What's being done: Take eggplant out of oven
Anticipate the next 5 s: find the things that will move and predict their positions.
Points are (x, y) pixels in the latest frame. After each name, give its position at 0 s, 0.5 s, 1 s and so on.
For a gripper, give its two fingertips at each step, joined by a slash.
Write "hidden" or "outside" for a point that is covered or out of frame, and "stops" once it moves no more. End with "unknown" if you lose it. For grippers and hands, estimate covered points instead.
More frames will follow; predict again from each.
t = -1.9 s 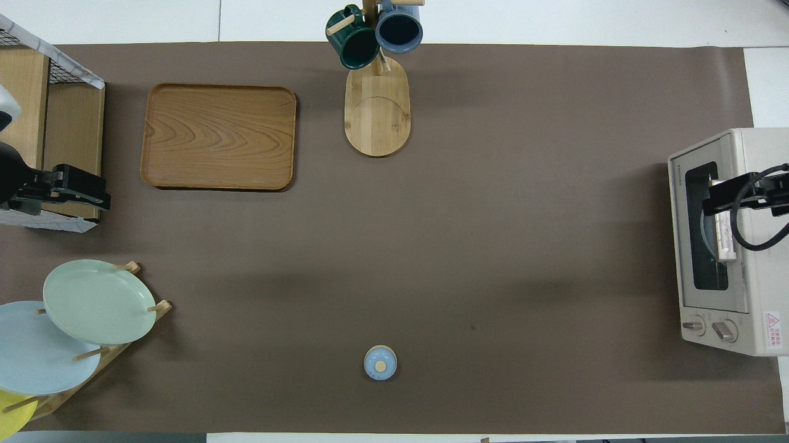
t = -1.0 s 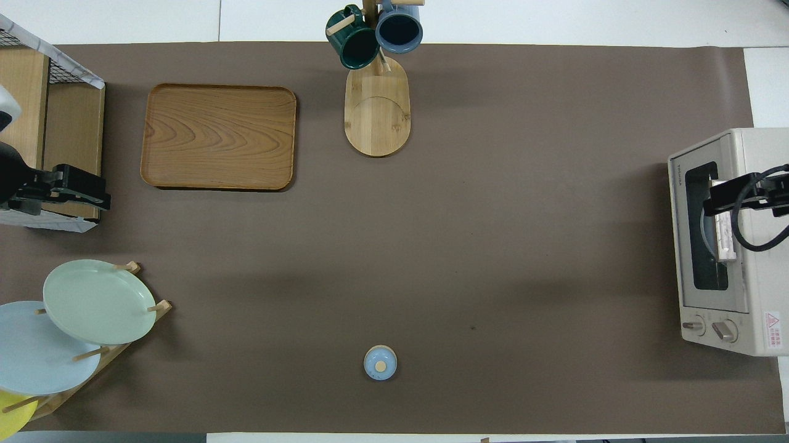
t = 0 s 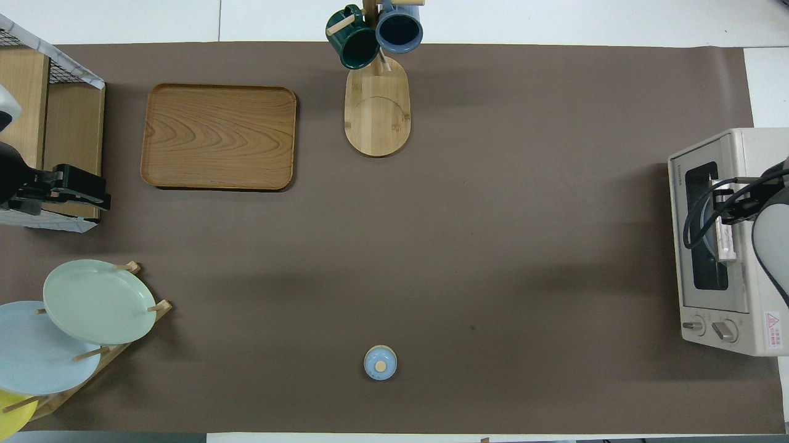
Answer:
toaster oven door: (709, 224) (709, 224) (709, 224) (708, 224) (702, 224) (678, 226) (648, 230) (640, 231) stops
light blue plate: (742, 226) (742, 226) (742, 226) (742, 226) hidden hidden hidden (742, 226) (742, 226) hidden (714, 218)
robot's right gripper: (732, 214)/(731, 214) (721, 221)/(720, 221) (725, 223)/(724, 223) (723, 225)/(722, 225) (711, 225)/(711, 225) (645, 228)/(644, 228) (608, 218)/(607, 218) (594, 219)/(594, 220) (583, 220)/(583, 220) (589, 218)/(572, 218) (659, 216)/(623, 218)

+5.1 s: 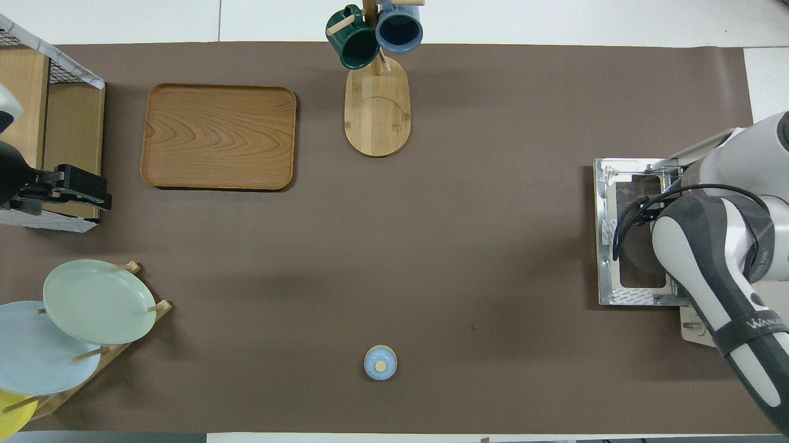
light blue plate: (714, 218) (703, 217) (693, 217) (656, 220) (519, 236) (403, 259) (374, 267) stops
purple eggplant: hidden hidden hidden hidden hidden (411, 254) (382, 262) hidden (377, 266) stops
robot's left gripper: (102, 201)/(37, 206) (102, 201)/(36, 206) (102, 201)/(36, 206) (102, 199)/(36, 204) (103, 199)/(37, 204) (101, 191)/(35, 196) (100, 187)/(34, 193) (148, 182)/(86, 191) (312, 204)/(259, 218) (388, 244)/(342, 257) (394, 249)/(353, 261)
robot's right gripper: (672, 216)/(637, 219) (658, 222)/(634, 224) (648, 226)/(644, 227) (544, 235)/(542, 236) (396, 259)/(395, 259) (346, 266)/(345, 266) (334, 256)/(316, 256) (430, 197)/(414, 198) (543, 207)/(543, 207) (566, 219)/(566, 220) (587, 225)/(586, 225)

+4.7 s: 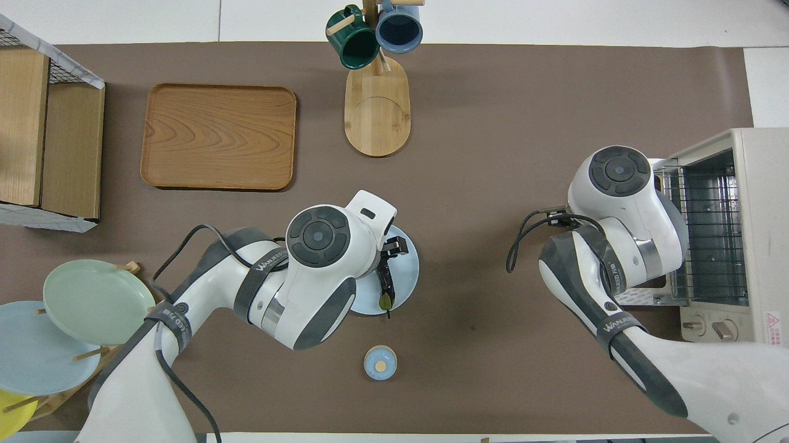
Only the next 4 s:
toaster oven door: (636, 231) (636, 231) (641, 230) (685, 225) (708, 224) stops
purple eggplant: (377, 266) (377, 266) (375, 261) (292, 189) (228, 144) (223, 142) stops
robot's left gripper: (390, 249)/(347, 261) (392, 251)/(358, 261) (382, 248)/(368, 252) (304, 176)/(289, 180) (236, 134)/(221, 137) (224, 129)/(211, 132) (226, 118)/(192, 125) (168, 118)/(115, 130) (135, 175)/(72, 185)
robot's right gripper: (577, 222)/(576, 222) (591, 223)/(591, 223) (605, 220)/(605, 220) (674, 211)/(673, 211) (721, 210)/(721, 210) (762, 187)/(727, 194) (787, 181)/(719, 193) (775, 184)/(706, 194) (773, 194)/(703, 204)

